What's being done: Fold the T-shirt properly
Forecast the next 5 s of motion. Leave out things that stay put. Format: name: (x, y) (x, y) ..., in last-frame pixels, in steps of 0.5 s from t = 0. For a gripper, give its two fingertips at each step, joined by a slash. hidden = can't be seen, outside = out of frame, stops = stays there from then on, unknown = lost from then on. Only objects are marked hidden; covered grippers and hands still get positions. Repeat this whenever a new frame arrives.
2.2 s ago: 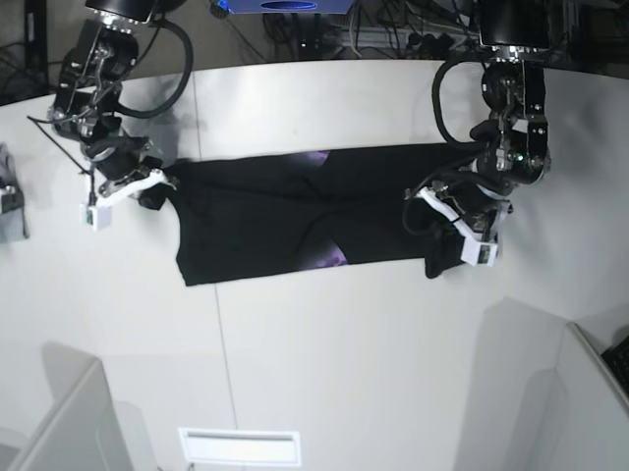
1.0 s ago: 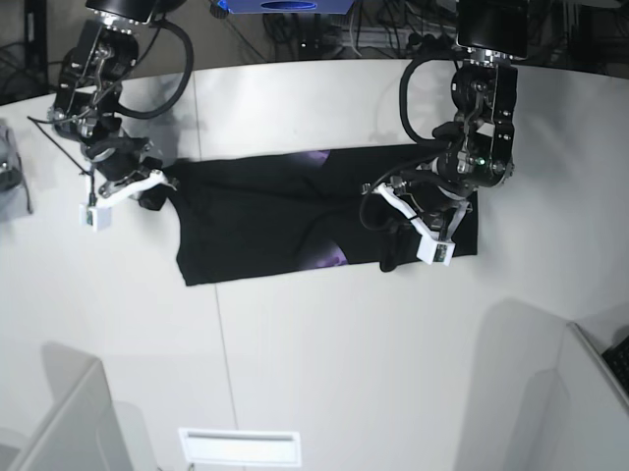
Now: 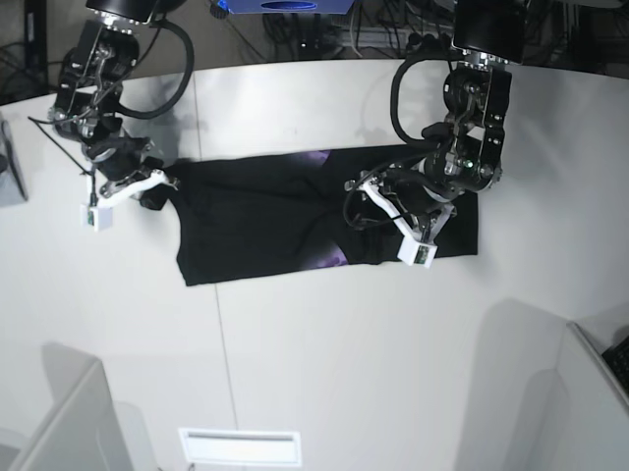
black T-shirt with sun print: (323, 212) (323, 212) (323, 212) (323, 212) (322, 211) (316, 212) (334, 213) (354, 213) (363, 212) (372, 212) (375, 212)
robot's left gripper: (376, 232)/(345, 225) (377, 240)/(355, 235) (547, 195)/(547, 195) (536, 181)/(536, 181) (484, 201)/(483, 201) (453, 207)/(453, 207) (435, 214)/(435, 214) stops
robot's right gripper: (156, 213)/(155, 213) (154, 222)/(154, 222) (187, 250)/(158, 233) (223, 239)/(193, 229) (207, 232)/(204, 230) (201, 243)/(197, 242) (273, 255)/(268, 255) (344, 248)/(339, 248) (373, 251)/(368, 251) (390, 243)/(386, 244) (401, 243)/(397, 243)

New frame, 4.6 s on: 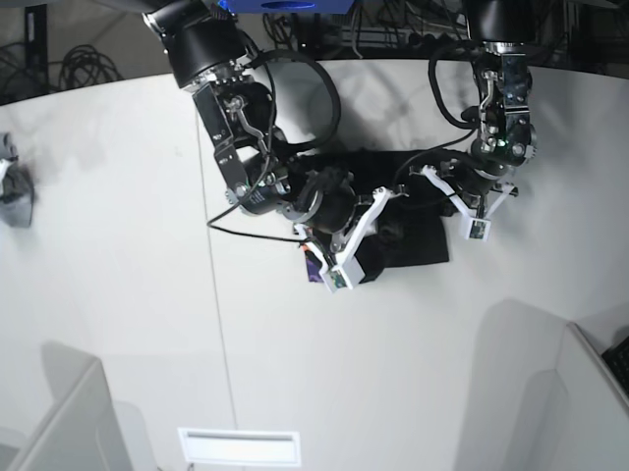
robot's left gripper: (434, 212)/(434, 212) (435, 211)/(434, 211) (435, 209)/(434, 209) (459, 202)/(459, 202) (542, 155)/(541, 155) (564, 149)/(564, 149) (565, 149)/(565, 149) (565, 145)/(565, 145) (570, 149)/(570, 149) (570, 148)/(570, 149) (592, 146)/(592, 146)
robot's right gripper: (395, 245)/(390, 246) (400, 247)/(396, 248) (414, 237)/(410, 238) (411, 238)/(407, 239) (412, 237)/(408, 238) (424, 230)/(420, 231) (419, 239)/(415, 239) (426, 229)/(399, 232) (447, 214)/(418, 222) (510, 210)/(482, 227) (379, 309)/(379, 310)

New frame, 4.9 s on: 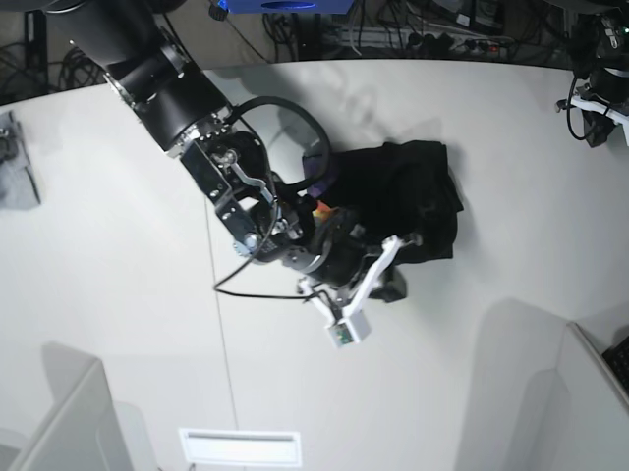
black T-shirt with sun print: (381, 207) (383, 207) (384, 206) (385, 206) (385, 206) (385, 206) (386, 203) (401, 197) (380, 178) (352, 180) (330, 181)
robot's left gripper: (590, 146)/(590, 146) (592, 146)/(592, 146) (586, 148)/(586, 148) (533, 166)/(533, 166) (513, 210)/(476, 214) (457, 213)/(426, 225) (425, 207)/(412, 210) (428, 210)/(420, 207) (385, 202)/(382, 193) (348, 216)/(348, 206) (324, 208)/(324, 198)
robot's right gripper: (411, 298)/(411, 298) (358, 269)/(358, 269) (449, 221)/(449, 221) (420, 246)/(420, 246) (341, 235)/(341, 235) (302, 247)/(302, 247) (241, 243)/(241, 242) (173, 201)/(173, 201) (128, 173)/(127, 173) (119, 145)/(119, 145) (107, 136)/(107, 135)

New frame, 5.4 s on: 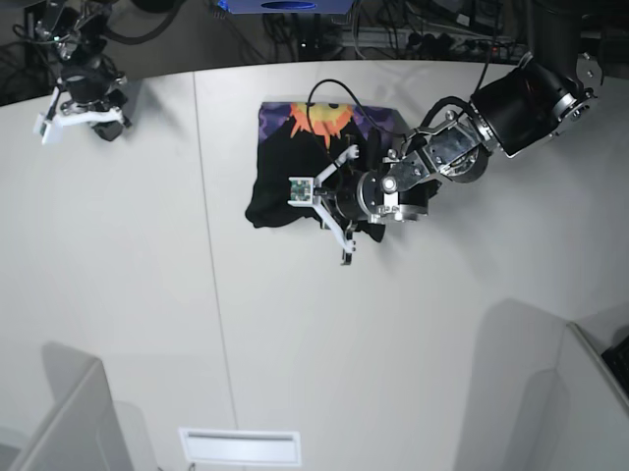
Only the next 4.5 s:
black T-shirt with sun print: (324, 164) (324, 165) (328, 180) (336, 201) stops
robot's left gripper: (317, 189)/(318, 179) (318, 192)/(319, 182) (322, 229)/(325, 191) (299, 286)/(299, 244) (371, 286)/(371, 285) (400, 173)/(399, 173) (397, 81)/(397, 81) outside outside outside
robot's right gripper: (106, 142)/(106, 142) (106, 145)/(106, 145) (124, 149)/(124, 149) (145, 159)/(145, 159) (139, 170)/(139, 170) (152, 143)/(152, 143) (140, 68)/(140, 68) outside outside outside

